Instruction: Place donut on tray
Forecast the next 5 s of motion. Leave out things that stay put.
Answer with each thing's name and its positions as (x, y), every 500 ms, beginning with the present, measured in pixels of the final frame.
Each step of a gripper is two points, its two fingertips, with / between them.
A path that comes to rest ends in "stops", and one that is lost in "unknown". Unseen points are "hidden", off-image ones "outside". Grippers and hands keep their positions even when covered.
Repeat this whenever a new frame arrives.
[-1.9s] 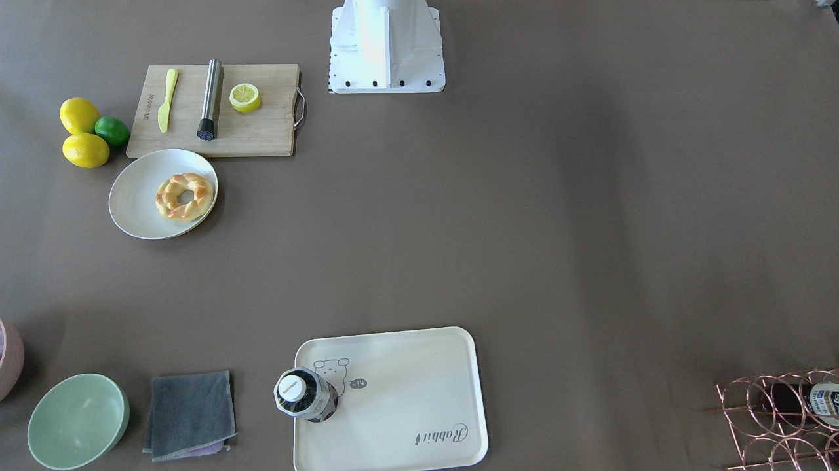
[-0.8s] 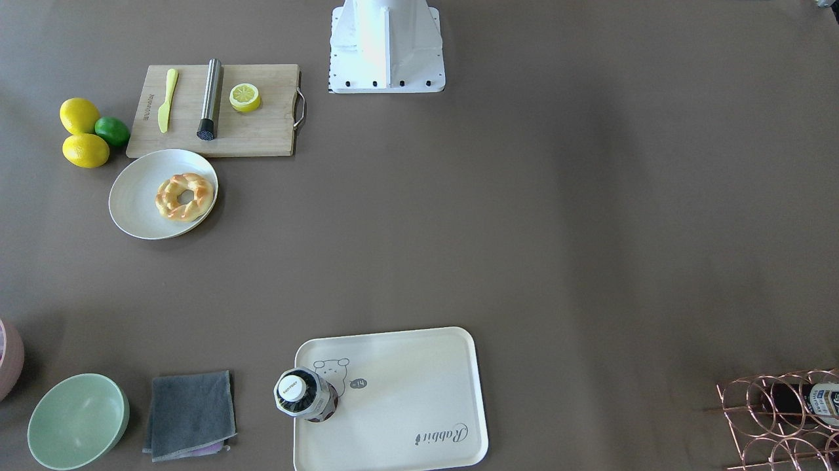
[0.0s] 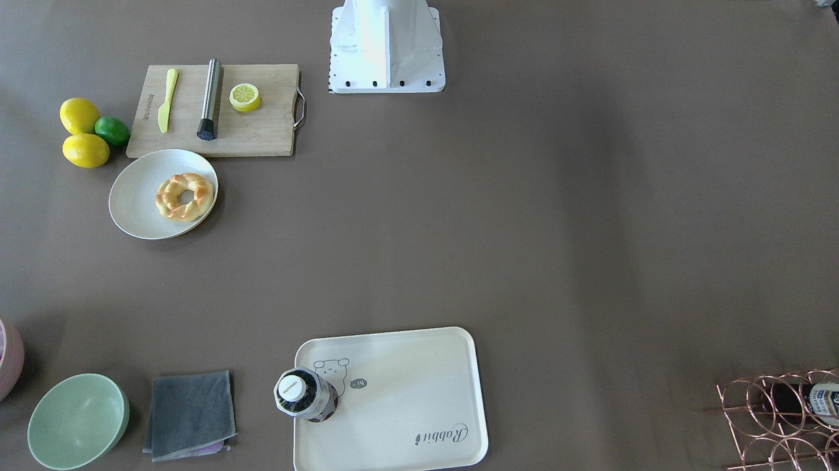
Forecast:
white round plate: (163, 194) (163, 194) (163, 194) (163, 194) (163, 194) (163, 194) (163, 194) (163, 194) (168, 198) (239, 200) (310, 202)
golden braided donut: (184, 196) (184, 196) (184, 196) (184, 196) (184, 196) (184, 196) (184, 196) (184, 197) (188, 203) (256, 206) (325, 209)
robot's left gripper: outside outside outside outside outside outside outside outside outside outside outside/(833, 154)
robot's right gripper: outside outside outside (64, 206)/(12, 215) (119, 202)/(75, 205) (130, 196)/(94, 197) (131, 198)/(109, 197) (128, 196)/(110, 196) (121, 195)/(119, 195) (142, 192)/(141, 192) (218, 201)/(217, 201)

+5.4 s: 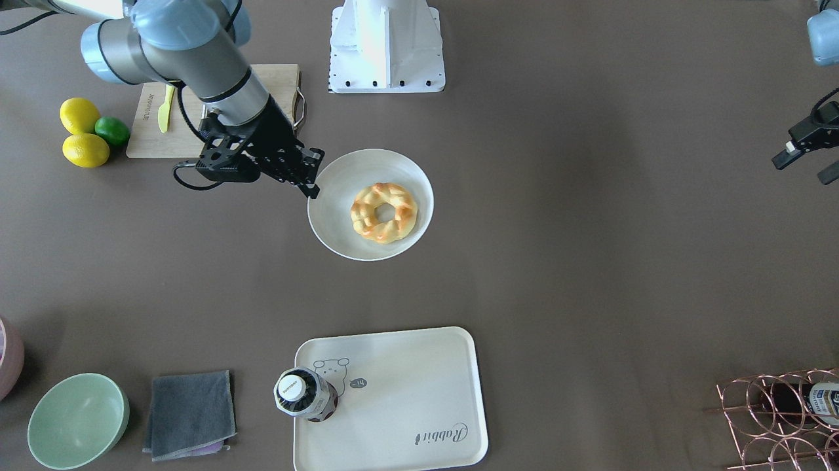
white round plate: (371, 204) (483, 198) (552, 191) (569, 182) (587, 173) (595, 171) (595, 174) (594, 174) (592, 175) (586, 190) (556, 244)
golden braided donut: (384, 212) (492, 208) (560, 202) (578, 192) (596, 183) (604, 180) (604, 184) (603, 185) (601, 186) (593, 198) (565, 251)
robot's left gripper: (815, 178)/(772, 165) (750, 179)/(712, 166) (717, 178)/(679, 166) (678, 177)/(639, 167) (667, 178)/(628, 168) (664, 178)/(629, 168) (653, 175)/(635, 170) (648, 174)/(638, 171) (643, 175)/(643, 175) (637, 183)/(636, 183) (611, 228)/(609, 228)
robot's right gripper: (315, 195)/(314, 195) (431, 182)/(430, 181) (503, 166)/(501, 166) (533, 148)/(532, 148) (537, 147)/(535, 147) (536, 152)/(535, 151) (535, 155)/(533, 154) (535, 155)/(533, 155) (532, 157)/(529, 157) (532, 160)/(491, 156) (427, 190)/(374, 188)

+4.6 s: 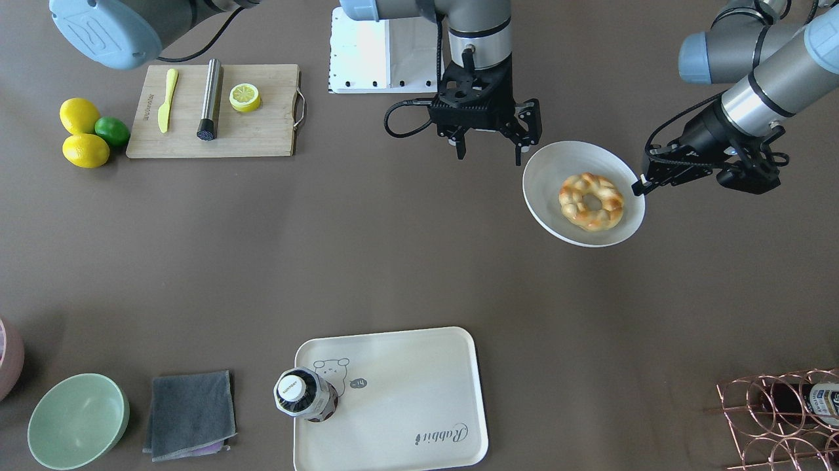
white round plate: (585, 194) (545, 263) (486, 348) (446, 379) (410, 402) (405, 404) stops
golden braided donut: (591, 201) (555, 268) (497, 350) (458, 380) (422, 402) (416, 402) stops
robot's left gripper: (633, 191)/(632, 191) (598, 243)/(597, 243) (537, 314)/(536, 314) (488, 361)/(488, 362) (458, 364)/(457, 365) (487, 343)/(452, 353) (598, 272)/(552, 281) (773, 227)/(717, 227) outside/(837, 163) outside outside
robot's right gripper: (516, 163)/(466, 157) (386, 204)/(333, 202) (255, 239)/(198, 244) (107, 247)/(44, 261) (21, 235)/outside (1, 230)/outside outside outside outside stops

